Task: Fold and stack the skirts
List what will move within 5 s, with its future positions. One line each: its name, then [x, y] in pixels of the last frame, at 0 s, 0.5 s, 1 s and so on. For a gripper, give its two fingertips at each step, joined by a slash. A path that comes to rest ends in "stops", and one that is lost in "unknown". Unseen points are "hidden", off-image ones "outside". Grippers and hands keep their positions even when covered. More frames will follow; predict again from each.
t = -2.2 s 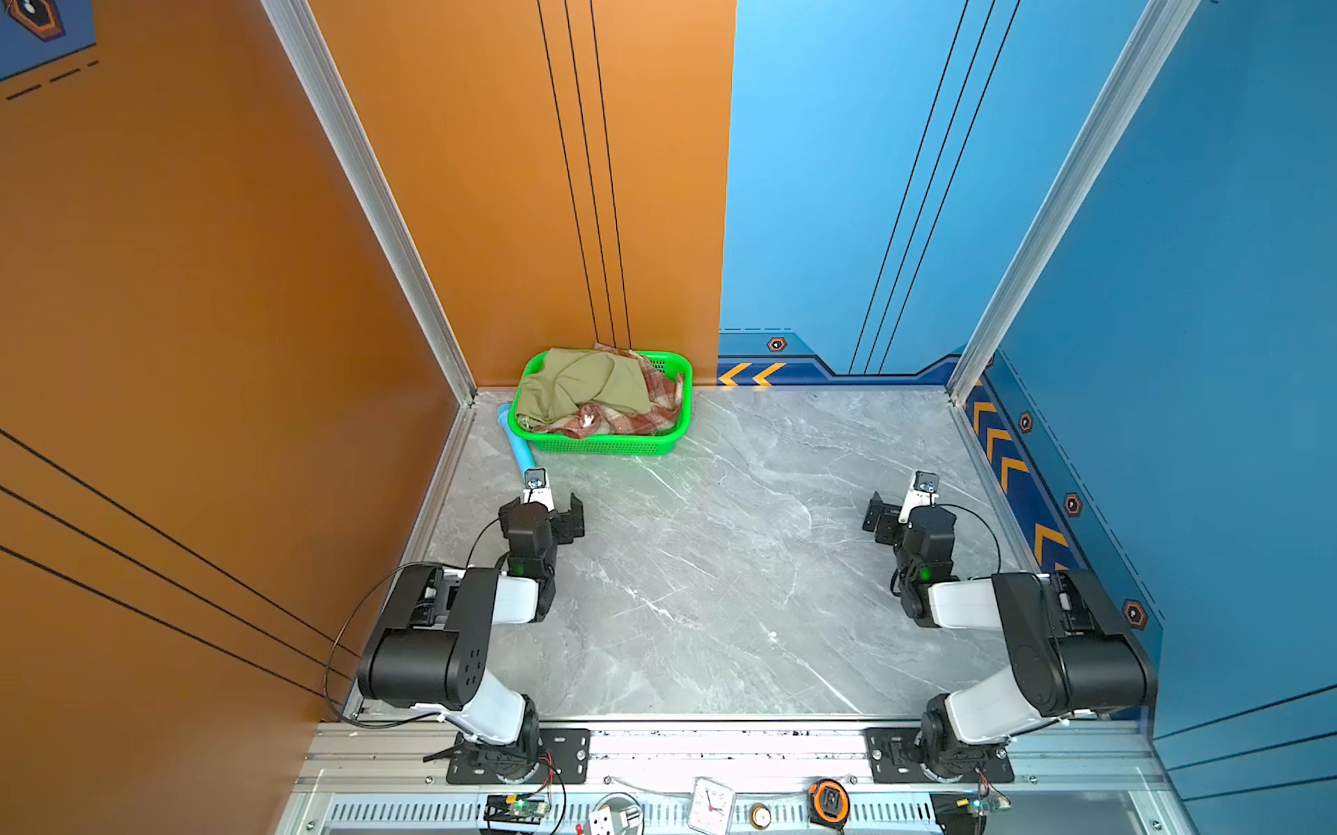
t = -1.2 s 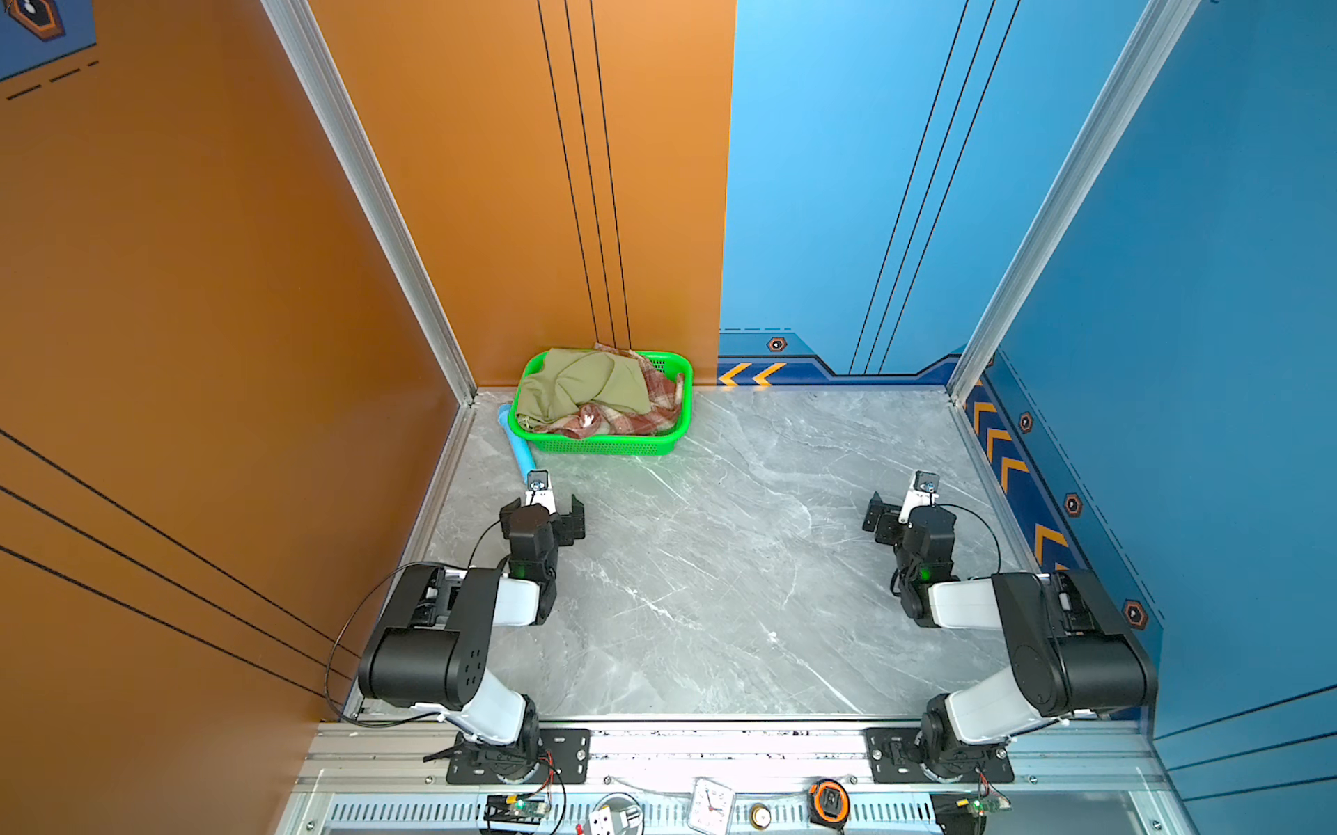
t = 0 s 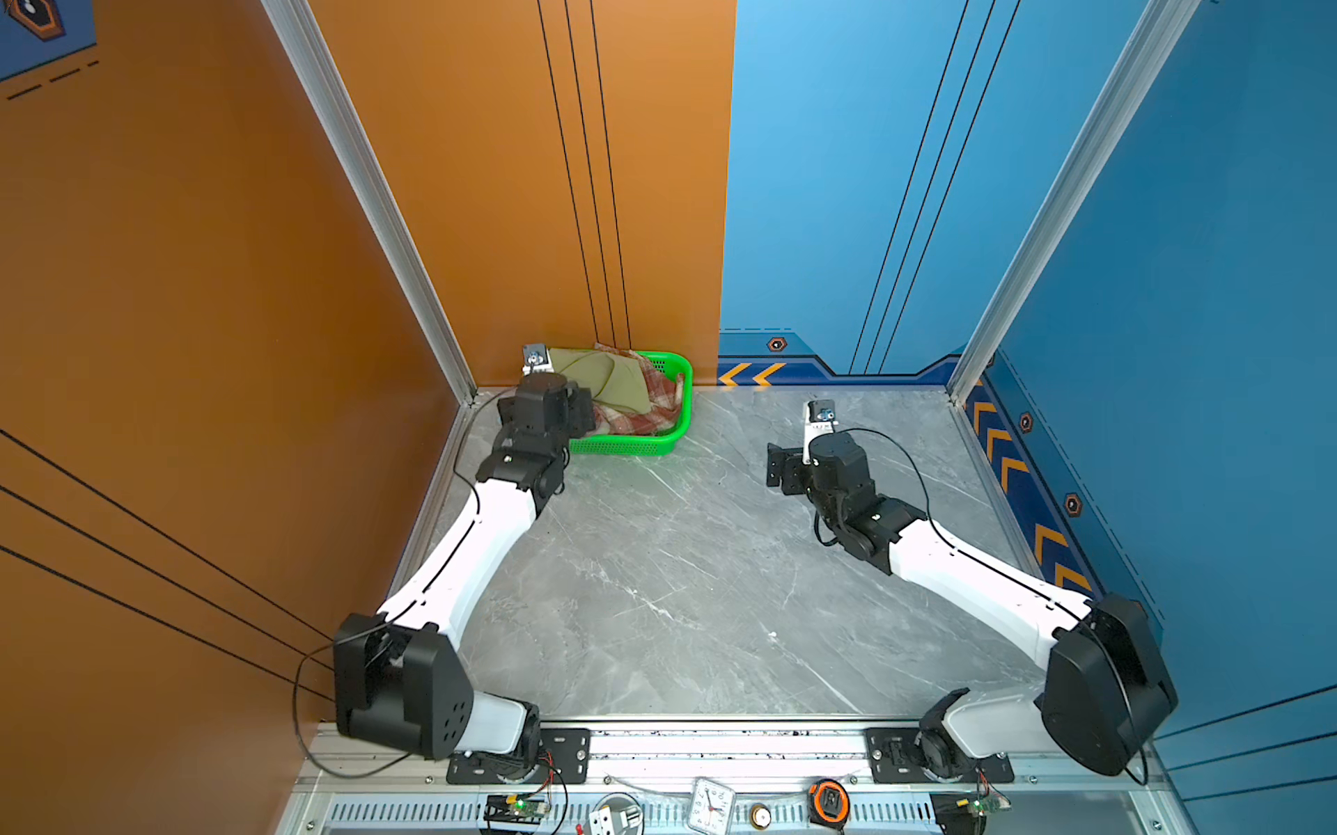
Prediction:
olive green skirt: [583, 384] [583, 384] [583, 384] [581, 378] [607, 371] [752, 370] [855, 413] [815, 442] [775, 470] [759, 472] [755, 477]
robot's left gripper: [523, 402]/[575, 395] [543, 395]/[585, 387] [543, 399]/[576, 387] [575, 380]/[575, 380] [593, 277]/[593, 277] [759, 276]/[759, 277] [796, 308]/[797, 308] [699, 418]/[736, 412] [690, 442]/[733, 445] [670, 466]/[714, 473] [703, 516]/[745, 532]
robot's right gripper: [772, 445]/[824, 442] [723, 474]/[772, 461] [712, 475]/[760, 461] [720, 470]/[769, 456] [783, 437]/[836, 440] [893, 417]/[946, 443] [930, 440]/[979, 472] [857, 484]/[906, 504] [798, 505]/[834, 512] [795, 440]/[795, 440] [798, 490]/[800, 490]

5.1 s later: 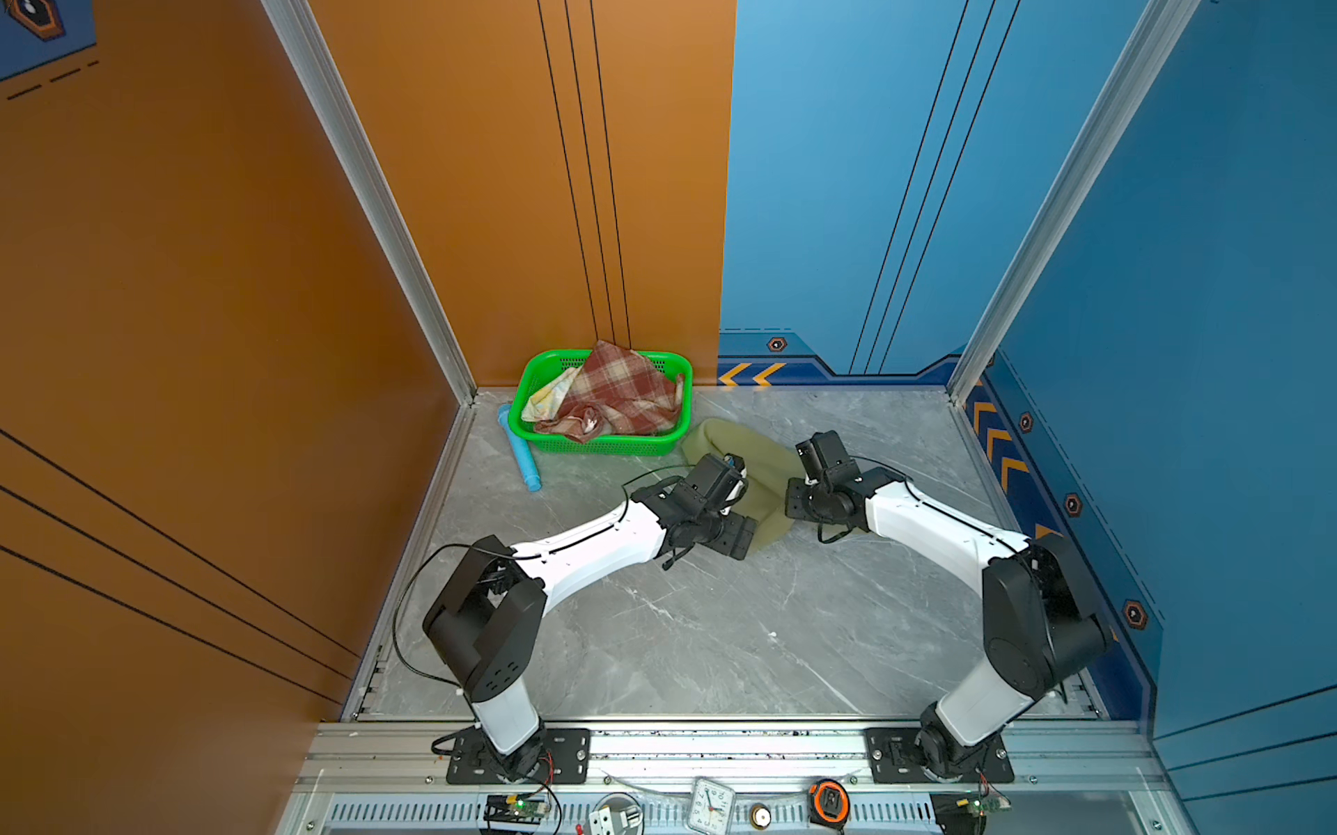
olive green skirt: [754, 478] [756, 478] [760, 480] [770, 488] [782, 498] [779, 509] [776, 511] [776, 505] [839, 506] [856, 481] [856, 407]
robot's left gripper: [709, 519]/[751, 537] [730, 541]/[766, 568] [746, 559]/[746, 559] [737, 574]/[737, 574] [731, 600]/[731, 600] [730, 618]/[730, 618] [728, 618]/[728, 618] [728, 610]/[728, 610] [748, 542]/[748, 542] [736, 403]/[736, 403] [747, 395]/[747, 395]
robot's right gripper: [790, 500]/[807, 503] [797, 500]/[826, 507] [797, 500]/[803, 502] [813, 468]/[815, 469] [846, 419]/[891, 436] [893, 532]/[936, 557] [892, 545]/[919, 567] [904, 550]/[905, 551] [996, 453]/[996, 453] [1009, 376]/[1009, 376] [1006, 389]/[1006, 390]

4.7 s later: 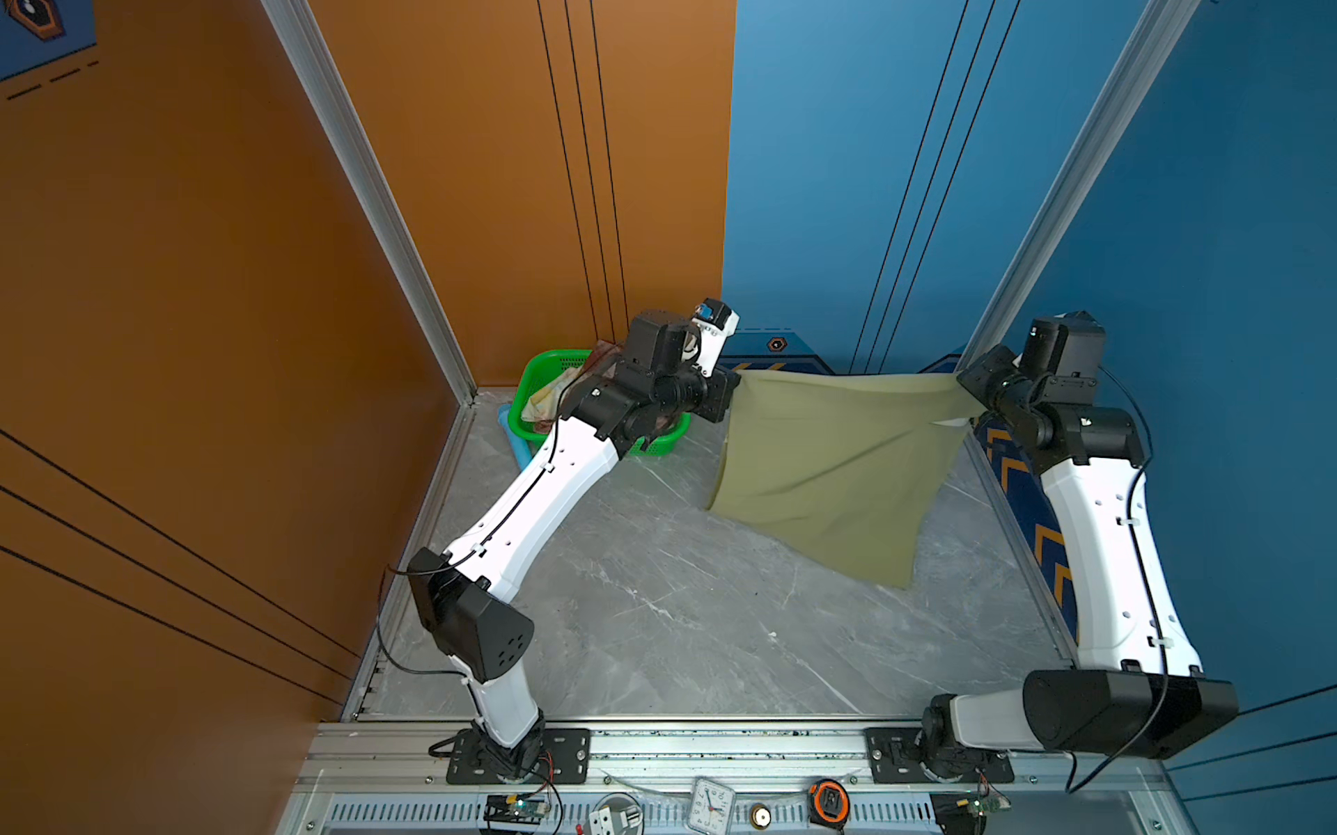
olive green skirt: [840, 461] [845, 461] [827, 543] stops
robot's left gripper: [739, 381]/[739, 381] [750, 477]/[750, 477] [718, 502]/[754, 525] [705, 497]/[740, 501] [690, 496]/[719, 490] [697, 489]/[720, 481] [696, 484]/[717, 475] [709, 477]/[710, 477] stops
robot's right gripper: [985, 369]/[986, 369] [975, 486]/[976, 487] [916, 516]/[960, 554] [860, 438]/[894, 454] [849, 430]/[875, 439] [856, 423]/[879, 430] [849, 422]/[870, 428] [845, 425]/[865, 430] [853, 424]/[872, 430] [857, 426]/[873, 431] [859, 421]/[860, 421]

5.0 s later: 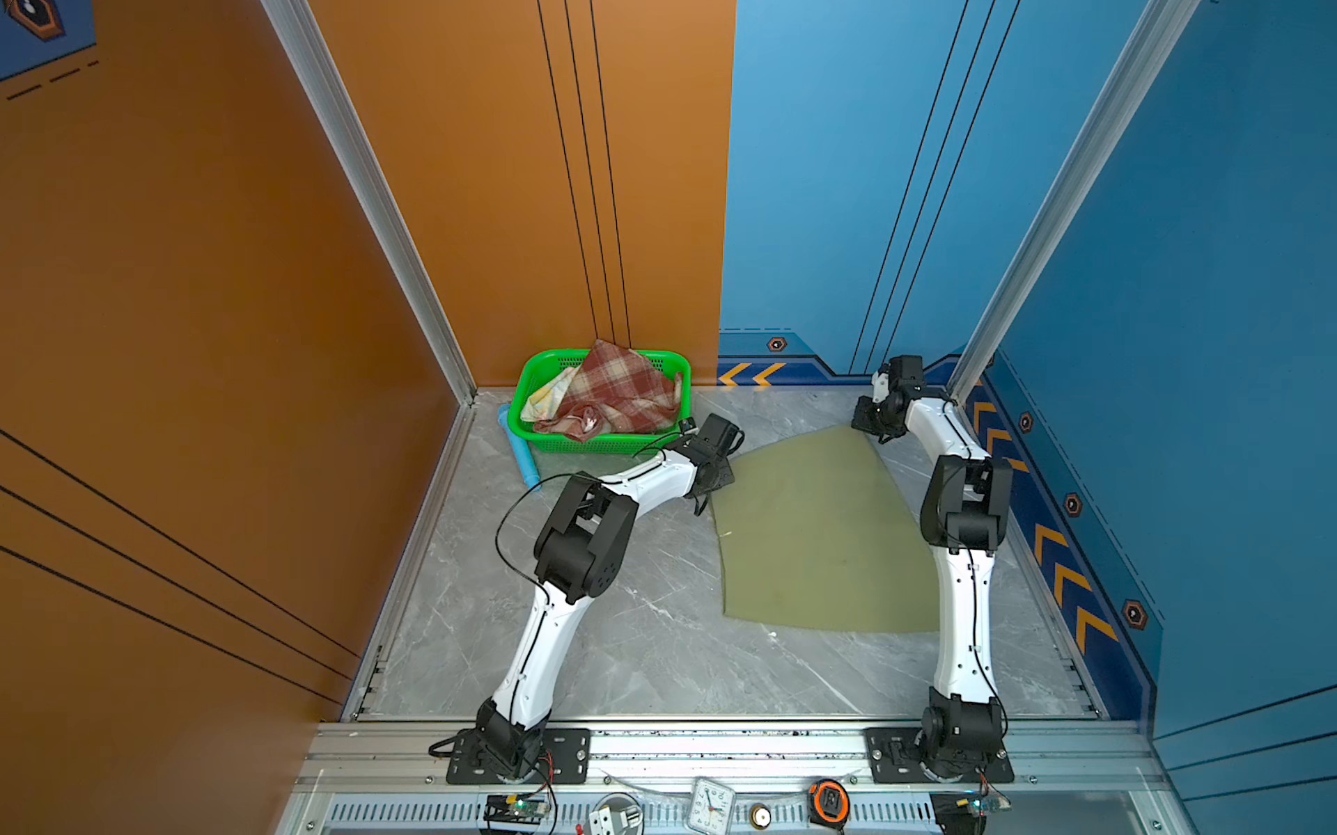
olive green skirt: [825, 539] [828, 534] [829, 538] [829, 562] [829, 562] [829, 562] [829, 562] [829, 562] [829, 562] [802, 562] [752, 555]
robot's left gripper: [712, 478]/[712, 478] [722, 453]/[723, 453] [731, 519]/[732, 519] [693, 554]/[725, 555] [701, 565]/[735, 564] [699, 579]/[730, 573] [707, 568]/[739, 560] [704, 580]/[734, 576] [715, 577]/[734, 574] [698, 559]/[698, 559] [648, 552]/[649, 552]
robot's right gripper: [859, 421]/[860, 421] [888, 385]/[888, 385] [931, 477]/[932, 477] [929, 535]/[971, 569] [893, 531]/[936, 558] [885, 511]/[929, 535] [888, 495]/[930, 520] [884, 493]/[925, 520] [882, 505]/[923, 531] [870, 510]/[912, 534] [814, 525]/[853, 541]

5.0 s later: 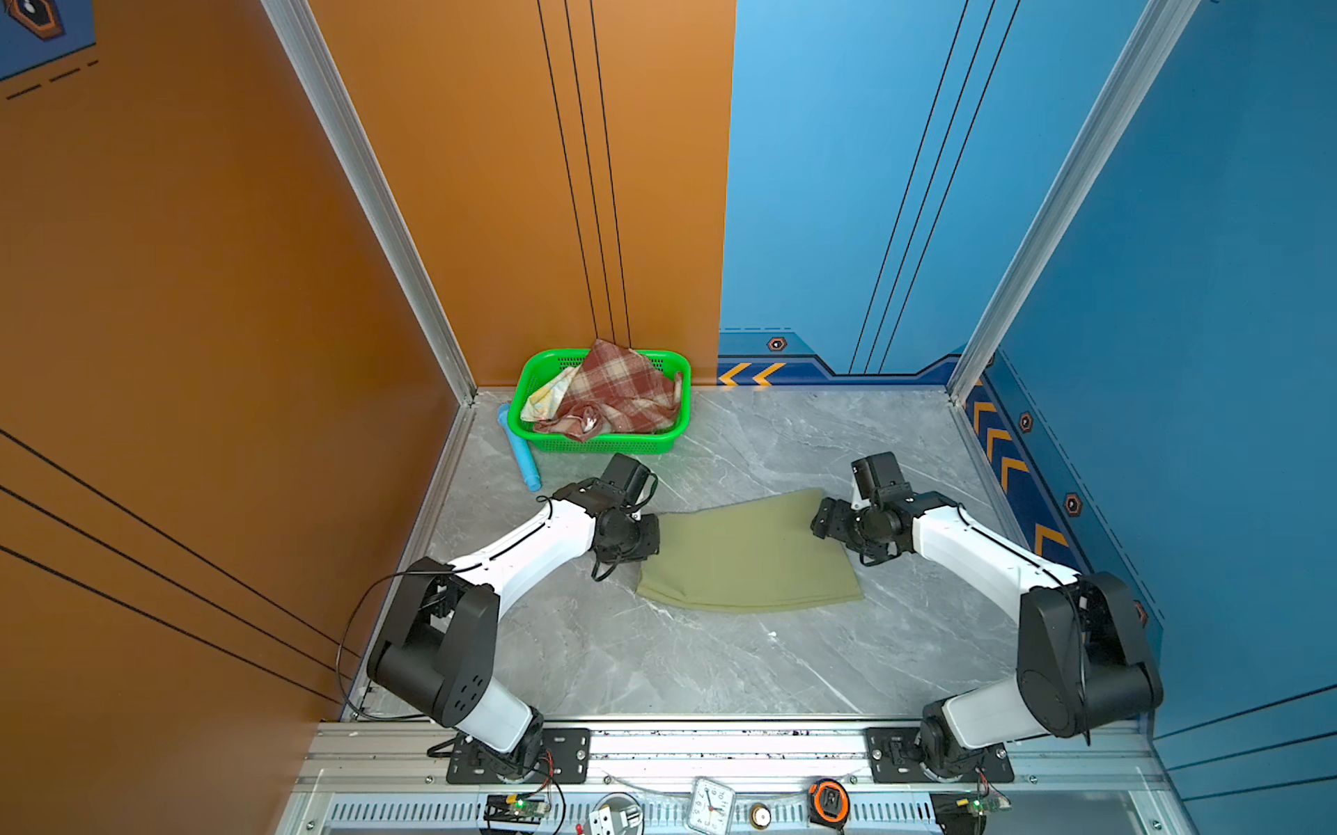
olive green skirt: [752, 555] [736, 557] [720, 557] [730, 559] [745, 563] stops
robot's left gripper: [648, 552]/[649, 552] [638, 540]/[639, 540] [625, 529]/[626, 529] [661, 517]/[662, 517] [752, 537]/[752, 537] [805, 520]/[832, 536] [778, 507]/[809, 522] [701, 523]/[731, 532] [710, 558]/[741, 571] [712, 584]/[749, 578] [740, 577]/[772, 563]
robot's right gripper: [814, 525]/[853, 541] [793, 529]/[826, 541] [790, 526]/[816, 535] [784, 531]/[794, 536] [781, 531]/[787, 535] [791, 527]/[812, 542] [825, 541]/[848, 557] [812, 547]/[840, 557] [816, 548]/[847, 557] [826, 538]/[857, 551] [840, 529]/[872, 543]

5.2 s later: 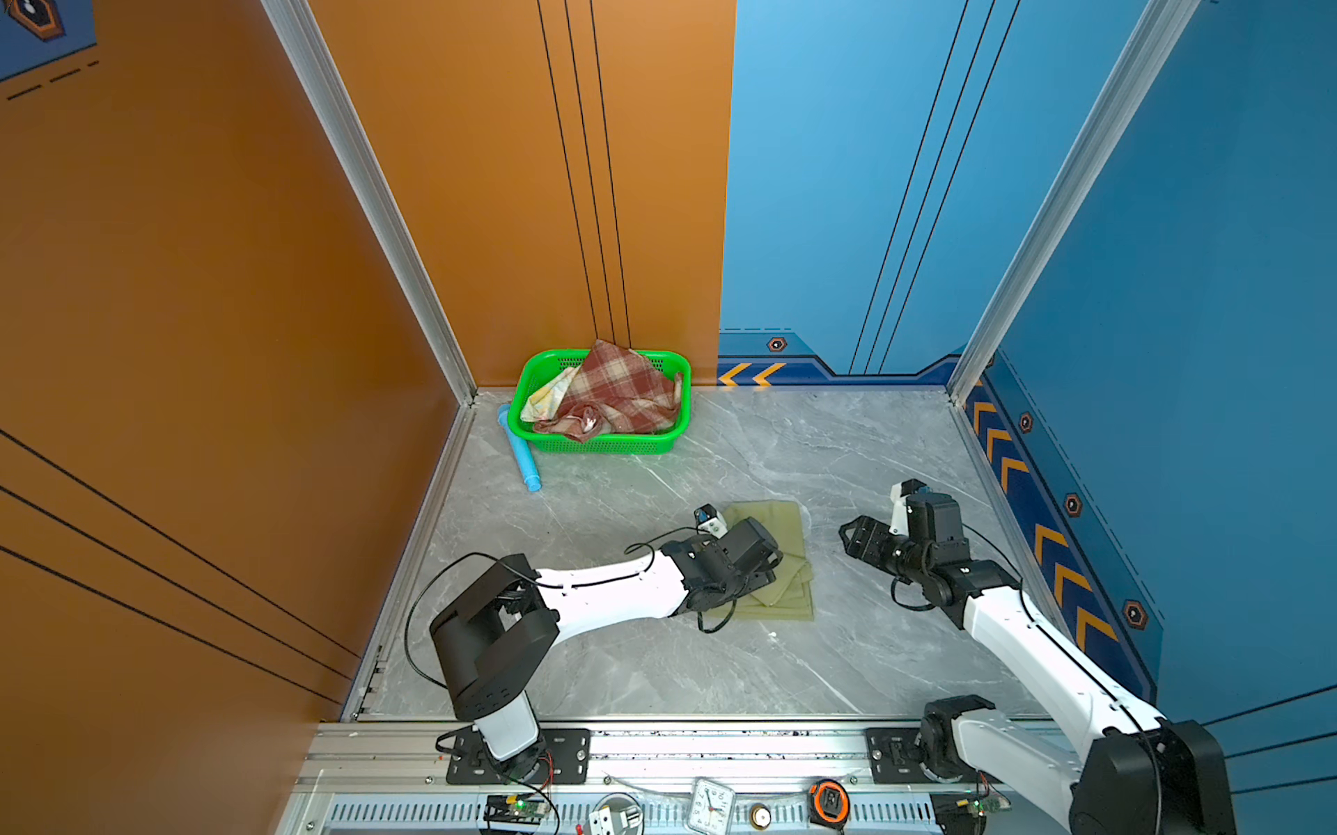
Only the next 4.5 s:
robot's left gripper: [734, 581]/[766, 565] [735, 584]/[767, 568] [744, 579]/[775, 565] [764, 516]/[795, 502] [761, 514]/[793, 503] [770, 559]/[796, 572] [771, 578]/[792, 596] [787, 583]/[788, 584] [786, 571]/[786, 571] [779, 548]/[779, 548]
robot's right gripper: [841, 530]/[873, 544] [837, 532]/[868, 546] [838, 530]/[869, 544] [840, 531]/[871, 545] [839, 531]/[869, 545] [849, 531]/[877, 549] [846, 536]/[874, 554] [836, 553]/[863, 572] stops

